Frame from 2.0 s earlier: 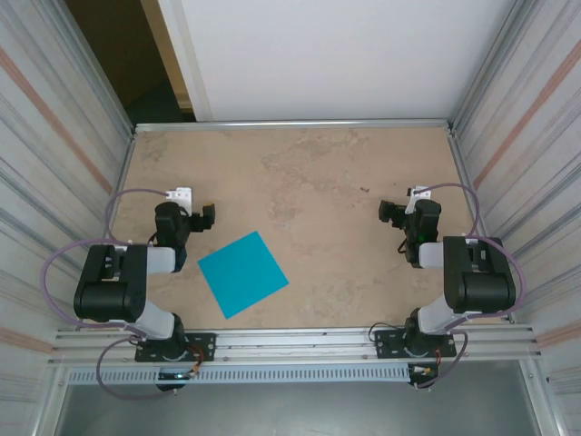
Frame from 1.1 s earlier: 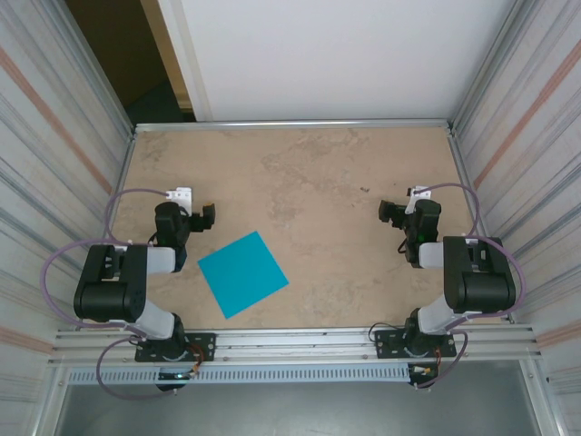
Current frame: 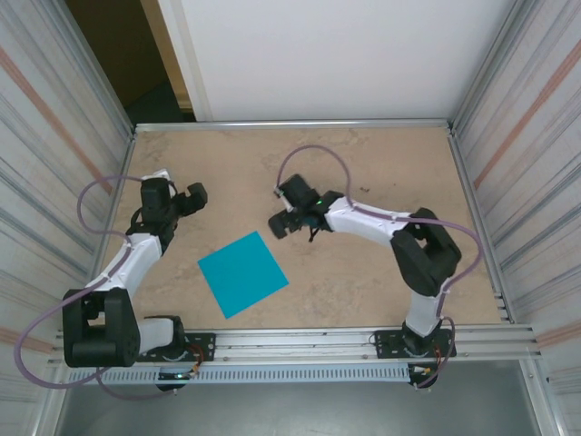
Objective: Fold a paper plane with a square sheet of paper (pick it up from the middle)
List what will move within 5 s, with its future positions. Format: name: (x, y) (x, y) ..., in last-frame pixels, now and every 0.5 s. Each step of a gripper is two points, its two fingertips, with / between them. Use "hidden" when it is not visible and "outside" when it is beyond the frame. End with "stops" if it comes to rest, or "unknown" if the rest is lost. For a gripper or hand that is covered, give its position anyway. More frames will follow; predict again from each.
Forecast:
turquoise paper sheet: (242, 273) (242, 273) (270, 238) (285, 223) (290, 221) (290, 218) (287, 215) (282, 211) (278, 206) (275, 202) (273, 198)
robot's left gripper: (171, 201)/(199, 190) (172, 204)/(200, 192) (174, 205)/(201, 194) (191, 203)/(216, 192) (263, 207)/(282, 202) (267, 215)/(285, 209) (266, 216)/(285, 207) (265, 215)/(282, 202) (266, 216)/(283, 205) (267, 223)/(278, 216) (270, 213)/(275, 211)
robot's right gripper: (279, 223)/(305, 208) (253, 256)/(274, 233) (274, 233)/(298, 217) (311, 211)/(340, 208) (312, 210)/(328, 218) (312, 214)/(323, 220) (307, 211)/(317, 217) (297, 206)/(308, 212) (284, 207)/(293, 212) (283, 207)/(292, 212) (304, 199)/(315, 207)

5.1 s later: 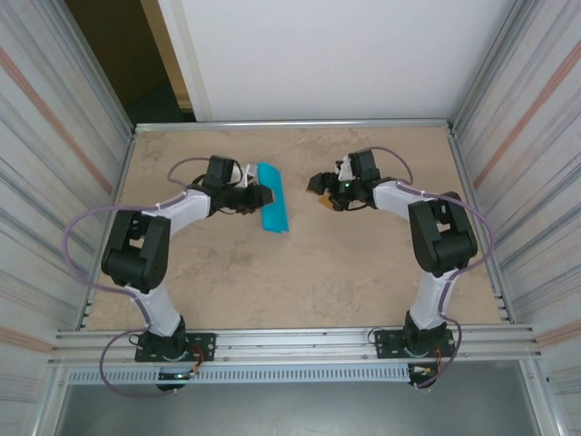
turquoise paper sheet: (272, 197) (281, 183) (288, 175) (290, 178) (294, 177) (330, 184) (311, 205) (294, 213) stops
robot's left gripper: (271, 203)/(276, 200) (282, 184)/(284, 181) (283, 182)/(285, 179) (283, 187)/(285, 184) (276, 188)/(283, 179) (250, 191)/(265, 179) (256, 205)/(271, 192) (266, 223)/(285, 211) (278, 218)/(290, 212) stops
robot's right gripper: (306, 189)/(318, 199) (298, 167)/(309, 178) (291, 169)/(299, 178) (302, 168)/(304, 170) (309, 171)/(309, 171) (343, 161)/(343, 161) (295, 195)/(295, 195) (301, 204)/(301, 204) (299, 207)/(299, 207) (300, 208)/(300, 208) (300, 207)/(303, 209)

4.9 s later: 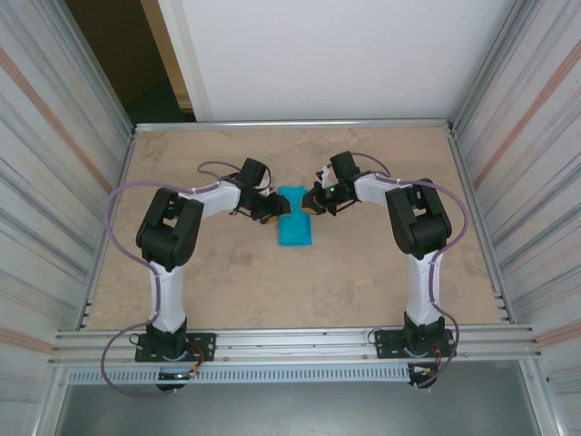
robot's right gripper: (300, 208)/(300, 208) (316, 196)/(324, 202) (322, 203)/(331, 209) (328, 199)/(338, 205) (326, 198)/(336, 205) (326, 201)/(335, 208) (325, 202)/(335, 208) (325, 202)/(335, 208) (324, 202)/(334, 208) (308, 218)/(313, 220) (303, 223)/(305, 224)

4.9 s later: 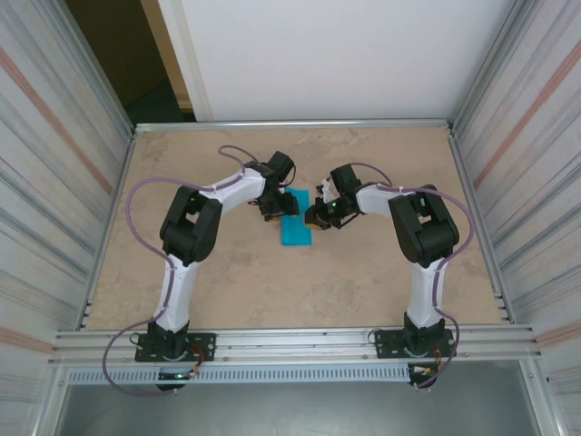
robot's left gripper: (278, 225)/(292, 222) (278, 225)/(292, 222) (279, 219)/(298, 216) (280, 212)/(293, 209) (301, 219)/(303, 218) (300, 227)/(301, 227) (296, 229)/(297, 228) (275, 232)/(276, 231) (298, 221)/(299, 221) (279, 220)/(280, 220) (290, 214)/(291, 213)

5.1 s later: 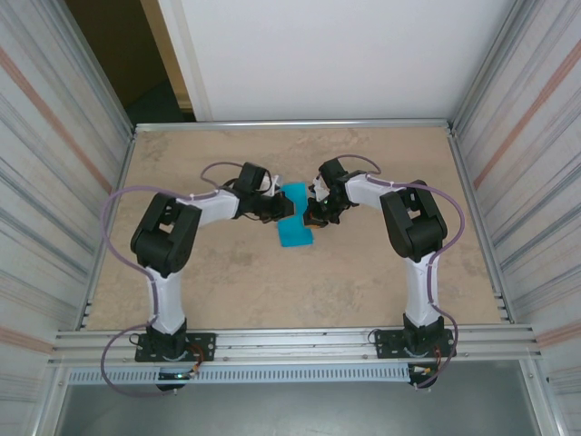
robot's left gripper: (294, 214)/(295, 213) (287, 212)/(288, 211) (265, 195)/(266, 194) (297, 206)/(298, 205) (282, 197)/(283, 196) (262, 186)/(264, 185) (295, 223)/(297, 222) (291, 235)/(292, 234) (278, 245)/(279, 245) (293, 240)/(294, 239) (280, 251)/(281, 250)

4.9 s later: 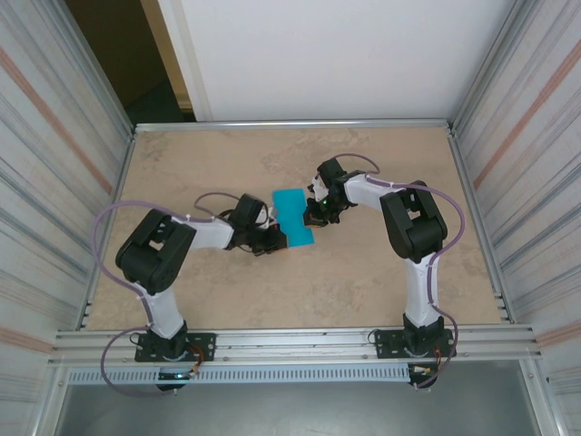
robot's left gripper: (286, 247)/(287, 247) (274, 237)/(279, 234) (287, 223)/(292, 220) (287, 224)/(292, 221) (286, 224)/(291, 221) (286, 224)/(291, 221) (286, 224)/(291, 220) (287, 224)/(292, 220) (290, 215)/(294, 212) (289, 221)/(293, 218) (289, 221)/(292, 219)
robot's right gripper: (307, 227)/(307, 227) (303, 225)/(307, 225) (321, 219)/(332, 225) (320, 227)/(329, 233) (310, 235)/(318, 240) (308, 238)/(315, 242) (306, 235)/(311, 238) (309, 234)/(309, 234) (315, 236)/(315, 236) (312, 235)/(312, 235) (299, 228)/(299, 228)

